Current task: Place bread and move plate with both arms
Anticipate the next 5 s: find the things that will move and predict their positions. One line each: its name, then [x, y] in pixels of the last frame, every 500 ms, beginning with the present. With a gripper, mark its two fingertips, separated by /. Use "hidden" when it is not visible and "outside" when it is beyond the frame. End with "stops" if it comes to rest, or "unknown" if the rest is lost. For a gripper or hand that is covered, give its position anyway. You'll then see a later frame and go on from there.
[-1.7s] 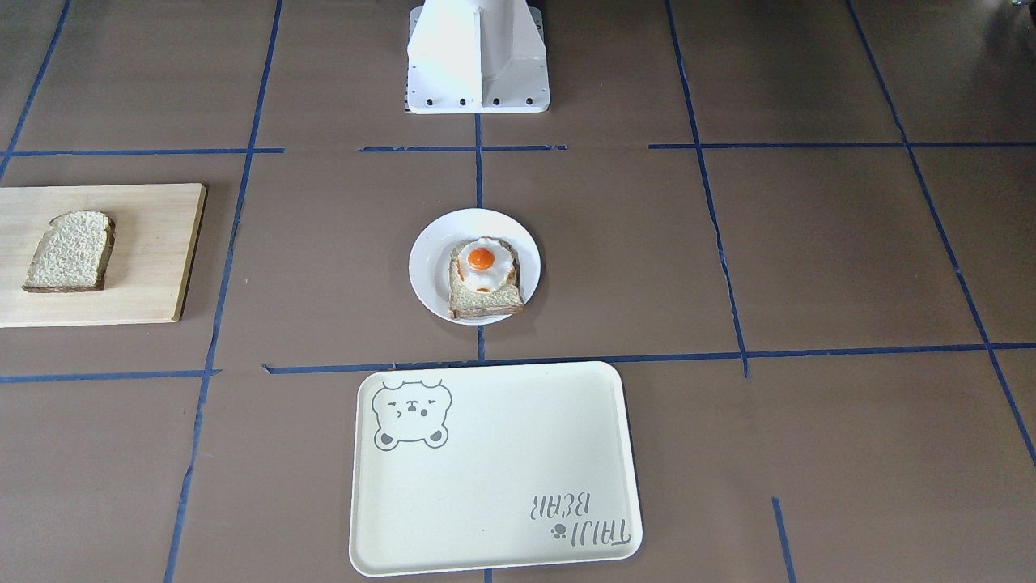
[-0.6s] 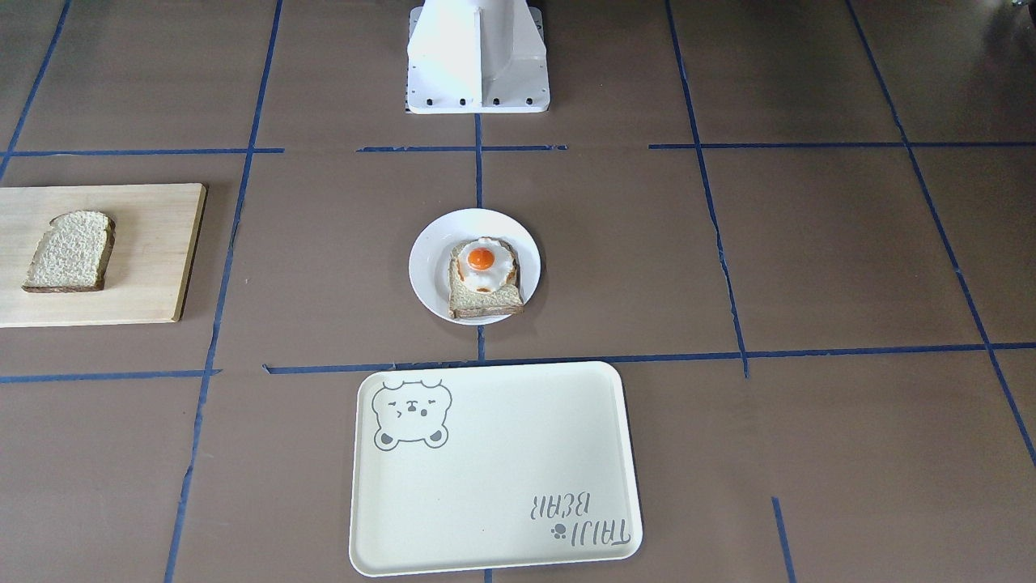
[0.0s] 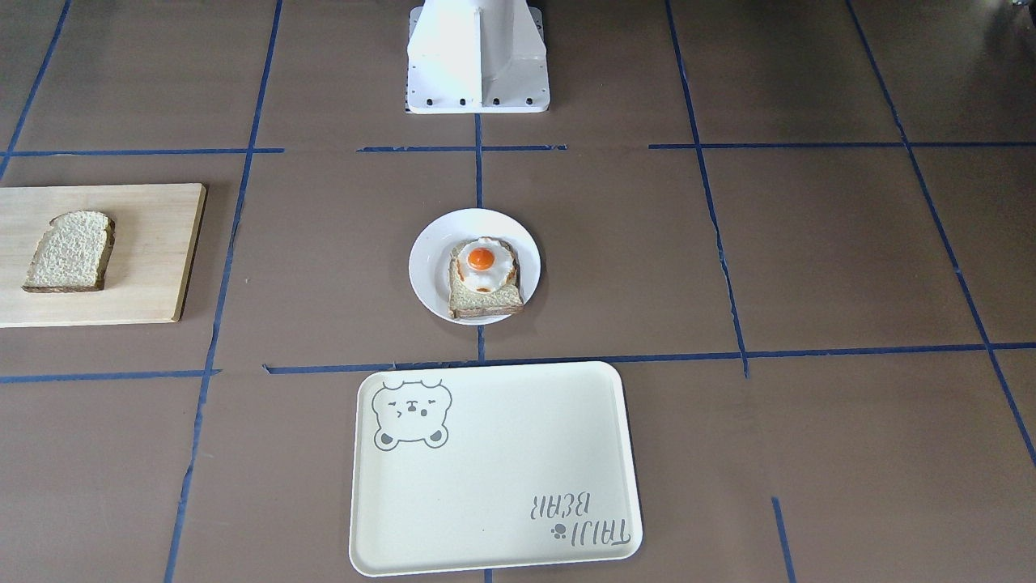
robot's right gripper: outside outside outside [35, 243]/outside [59, 250]/[19, 248] [62, 259]/[29, 258] [60, 261]/[31, 259] [59, 261]/[30, 259] [58, 262]/[29, 260] [54, 263]/[34, 261] [48, 263]/[43, 262]

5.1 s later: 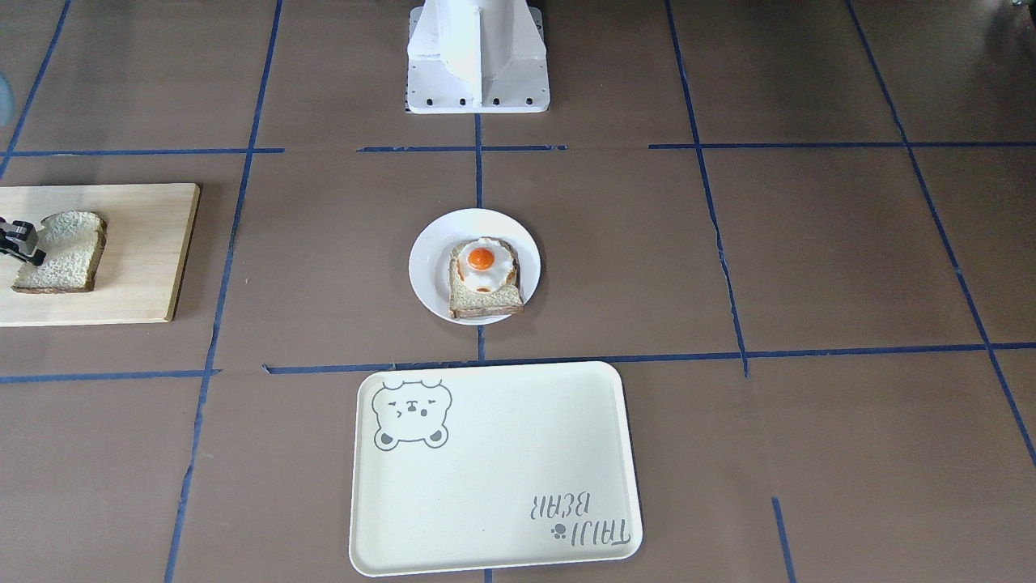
plain bread slice: [63, 253] [67, 256] [96, 262] [176, 270] [255, 279] [348, 270] [443, 258] [482, 254] stops
robot's left gripper: outside outside outside outside outside outside outside outside outside outside/[1033, 197] [978, 248]/[917, 229]
robot's right gripper: [49, 263]/[43, 263] [48, 264]/[44, 265] [40, 265]/[36, 265] [33, 265]/[30, 266] [191, 280]/[188, 282] [402, 257]/[399, 258] [456, 248]/[452, 249] [457, 258]/[453, 260] [466, 253]/[429, 266] [362, 285]/[316, 299] [200, 332]/[142, 345]

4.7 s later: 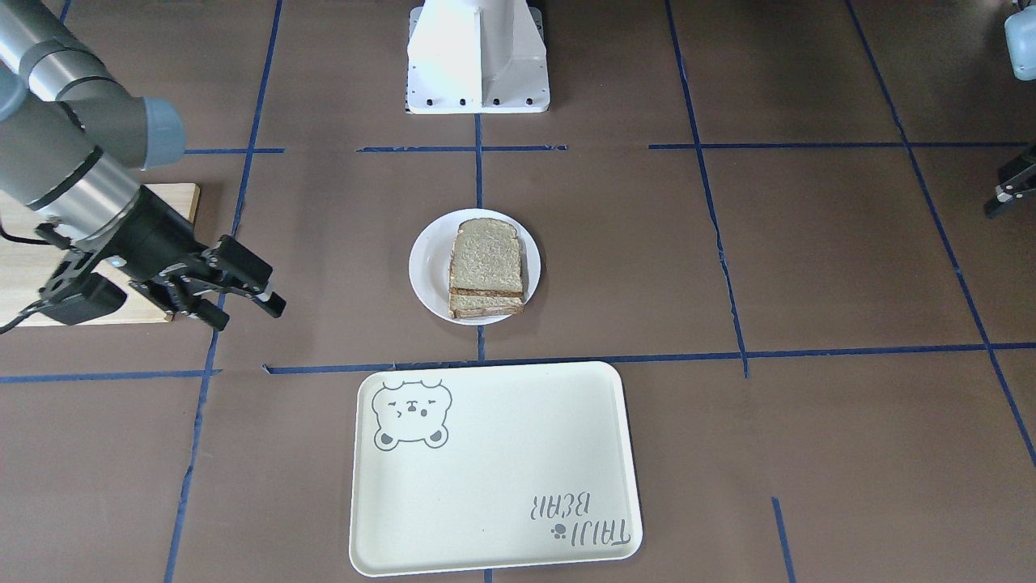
plain bread slice: [487, 258] [487, 258] [487, 258] [487, 258] [487, 258] [487, 258] [487, 258] [486, 259] [482, 262] [471, 262] [461, 262]
robot's left gripper: outside/[989, 212] [891, 256]/[836, 240] [738, 275]/[694, 261] [611, 249]/[581, 239] [575, 240]/[558, 236] [558, 254]/[543, 253] [550, 254]/[534, 252] [537, 253]/[522, 252] [525, 250]/[511, 249] [516, 246]/[511, 245] [502, 229]/[500, 229]
robot's right gripper: [282, 310]/[232, 323] [143, 337]/[80, 351] [59, 322]/outside outside outside outside outside outside outside outside outside

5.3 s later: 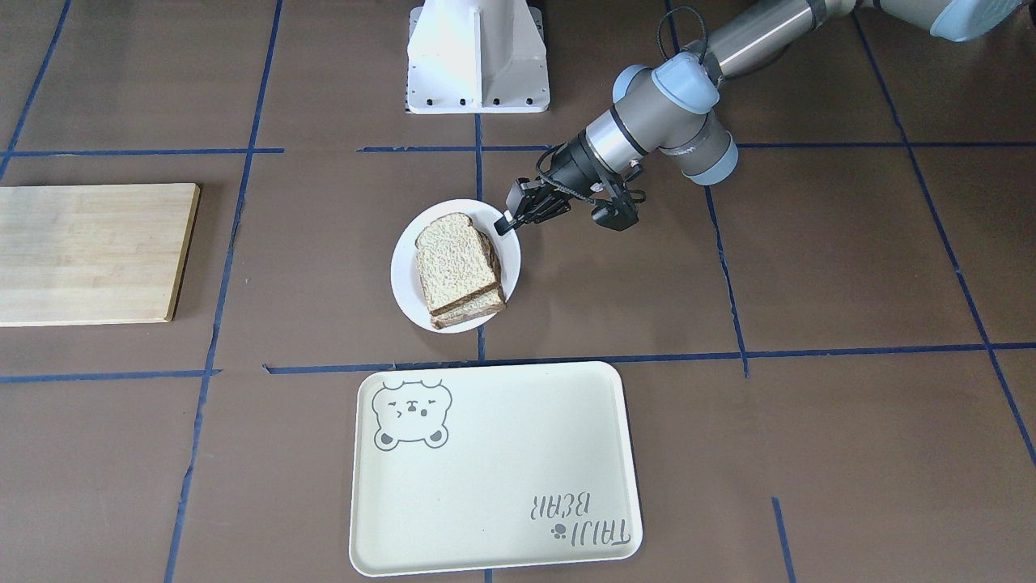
plain bread slice: [455, 262] [452, 319] [456, 373] [475, 425] [488, 449] [499, 459] [505, 464] stops
round white plate: [456, 266] [456, 320] [463, 372] [482, 420] [497, 444] [508, 457] [515, 465] stops
bread slice with fried egg: [463, 280] [471, 334] [483, 385] [503, 433] [515, 458] [522, 473] [526, 481] stops
robot's left gripper: [500, 232]/[499, 232] [497, 253]/[496, 253] [498, 323]/[497, 324] [506, 369]/[506, 370] [510, 386]/[510, 386] [533, 406]/[531, 413] [588, 392]/[575, 411] [664, 343]/[636, 360] [810, 282]/[756, 297] [946, 249]/[876, 255] outside/[1027, 230]

